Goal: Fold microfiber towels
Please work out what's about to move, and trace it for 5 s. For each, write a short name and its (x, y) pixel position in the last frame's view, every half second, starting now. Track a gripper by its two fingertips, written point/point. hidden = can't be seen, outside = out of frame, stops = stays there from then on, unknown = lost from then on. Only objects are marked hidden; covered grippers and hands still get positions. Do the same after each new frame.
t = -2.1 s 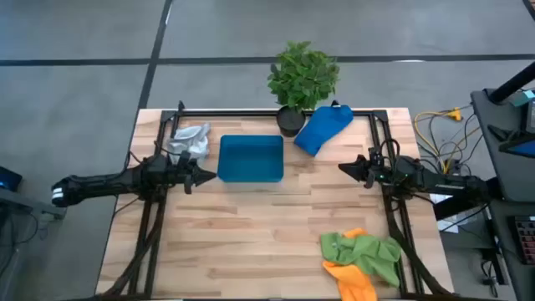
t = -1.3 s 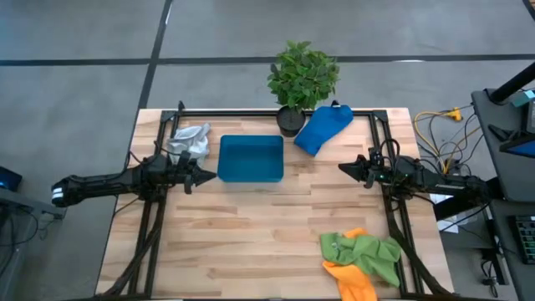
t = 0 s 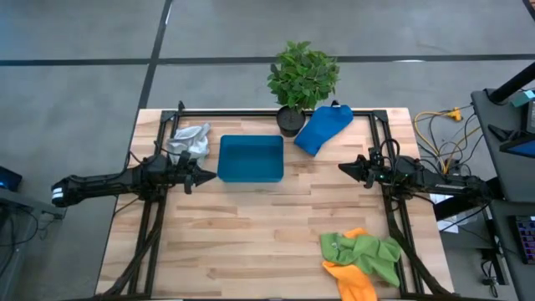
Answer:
robot's left gripper: (218, 177)/(218, 177) (218, 177)/(218, 177) (218, 177)/(218, 177) (218, 177)/(218, 177) (218, 177)/(218, 177) (218, 177)/(218, 177) (218, 177)/(218, 177) (208, 146)/(208, 146) (195, 130)/(195, 130) (199, 123)/(199, 123) (203, 134)/(203, 134)
robot's right gripper: (339, 166)/(338, 165) (338, 166)/(338, 165) (338, 166)/(338, 165) (339, 166)/(338, 165) (339, 166)/(338, 165) (338, 166)/(338, 165) (338, 166)/(338, 165) (346, 149)/(345, 150) (356, 140)/(354, 140) (358, 137)/(357, 137) (366, 132)/(364, 132)

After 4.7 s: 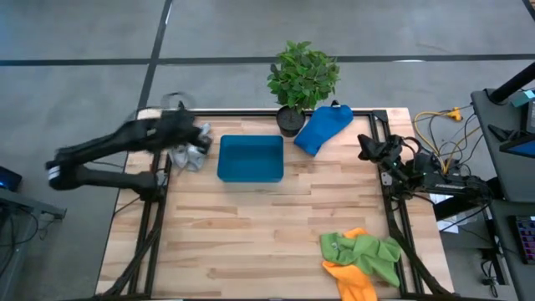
teal plastic bin: (251, 159) (251, 159) (251, 159) (248, 157) (245, 154) (243, 152) (245, 152) (249, 152) (252, 152) (259, 154) (265, 156)
robot's left gripper: (204, 130)/(204, 130) (202, 130)/(202, 130) (194, 124)/(200, 130) (193, 129)/(198, 136) (189, 135)/(189, 135) (190, 131)/(190, 131) (180, 127)/(180, 127) (191, 124)/(191, 124) (194, 123)/(194, 123) (202, 133)/(202, 133) (207, 145)/(207, 145)
robot's right gripper: (360, 135)/(358, 135) (371, 130)/(369, 130) (370, 131)/(368, 131) (371, 132)/(369, 132) (378, 128)/(375, 128) (376, 128)/(373, 128) (378, 132)/(375, 131) (391, 126)/(388, 125) (384, 126)/(381, 126) (364, 132)/(361, 131) (365, 134)/(362, 133)

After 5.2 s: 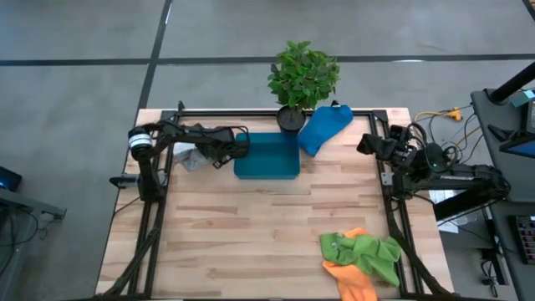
light gray microfiber towel: (194, 147) (202, 156) (220, 171) (222, 178) (220, 187) (220, 194) (219, 201) (221, 208) (218, 212) (217, 209) (214, 207)
robot's left gripper: (199, 144)/(199, 144) (214, 152)/(214, 152) (216, 159)/(216, 159) (213, 164)/(213, 164) (215, 158)/(215, 158) (210, 167)/(210, 167) (200, 169)/(200, 169) (202, 182)/(202, 182) (200, 182)/(200, 182) (199, 180)/(199, 180) (191, 176)/(191, 176)
robot's right gripper: (365, 136)/(362, 135) (350, 140)/(348, 139) (282, 140)/(281, 136) (235, 172)/(234, 159) (216, 165)/(217, 155) (217, 158)/(219, 151) (217, 164)/(218, 158) (215, 170)/(215, 164) (220, 178)/(219, 172) (218, 187)/(216, 181) (219, 189)/(219, 184)

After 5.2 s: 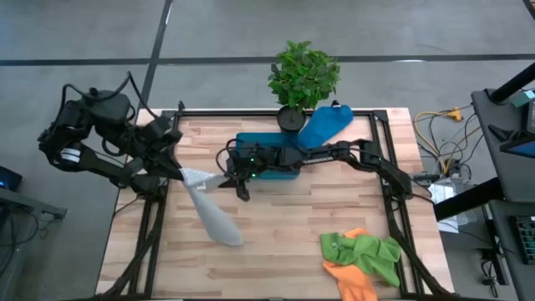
light gray microfiber towel: (211, 207) (206, 204) (223, 181) (247, 179) (255, 215) (259, 258) (269, 265) (269, 253) (267, 243) (265, 236) (263, 232)
robot's left gripper: (188, 177)/(188, 177) (184, 175)/(184, 175) (191, 162)/(191, 162) (195, 160)/(195, 160) (203, 205)/(203, 205) (192, 255)/(192, 255) (220, 253)/(220, 253) (223, 224)/(223, 224) (220, 217)/(220, 217) (217, 207)/(217, 207) (215, 199)/(215, 199)
robot's right gripper: (219, 185)/(219, 181) (231, 181)/(231, 181) (271, 165)/(271, 165) (304, 173)/(304, 173) (318, 219)/(318, 219) (328, 267)/(328, 267) (327, 241)/(327, 241) (315, 222)/(315, 222) (312, 207)/(312, 207) (308, 199)/(308, 199) (305, 196)/(305, 194)

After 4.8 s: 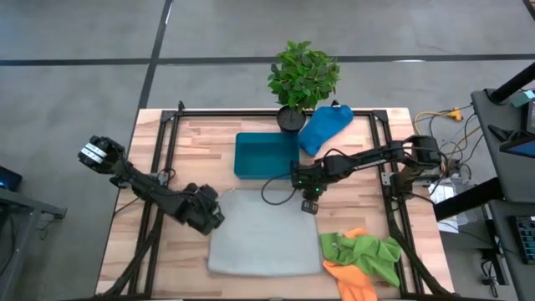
robot's left gripper: (217, 202)/(217, 202) (207, 193)/(210, 197) (215, 213)/(217, 218) (212, 253)/(212, 259) (213, 264)/(212, 270) (214, 262)/(213, 268) (214, 261)/(213, 267) (210, 263)/(210, 264) (209, 278)/(209, 278) (210, 248)/(210, 248) (211, 241)/(211, 244)
robot's right gripper: (305, 198)/(305, 198) (307, 193)/(309, 188) (307, 197)/(308, 191) (321, 233)/(320, 228) (323, 248)/(322, 243) (316, 270)/(313, 263) (309, 274)/(307, 269) (312, 271)/(312, 271) (315, 272)/(315, 272) (314, 254)/(314, 254) (309, 246)/(308, 242)

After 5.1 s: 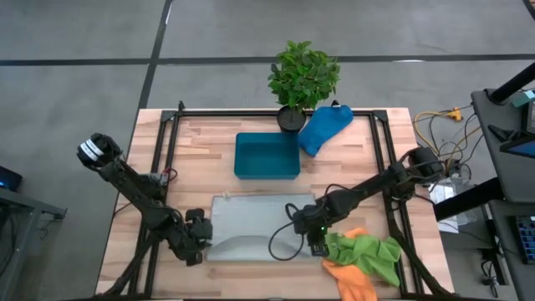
robot's left gripper: (212, 240)/(212, 245) (210, 241)/(209, 248) (212, 239)/(212, 245) (213, 238)/(214, 244) (215, 242)/(215, 242) (216, 257)/(216, 257) (211, 231)/(211, 231) (216, 221)/(216, 221) (217, 222)/(217, 222) (217, 223)/(217, 223) (216, 227)/(216, 227)
robot's right gripper: (308, 246)/(308, 240) (311, 249)/(310, 242) (308, 248)/(308, 241) (314, 243)/(315, 237) (311, 240)/(311, 240) (317, 246)/(317, 246) (321, 222)/(321, 222) (309, 219)/(309, 218) (310, 229)/(311, 222) (313, 228)/(313, 228) (314, 222)/(314, 222)

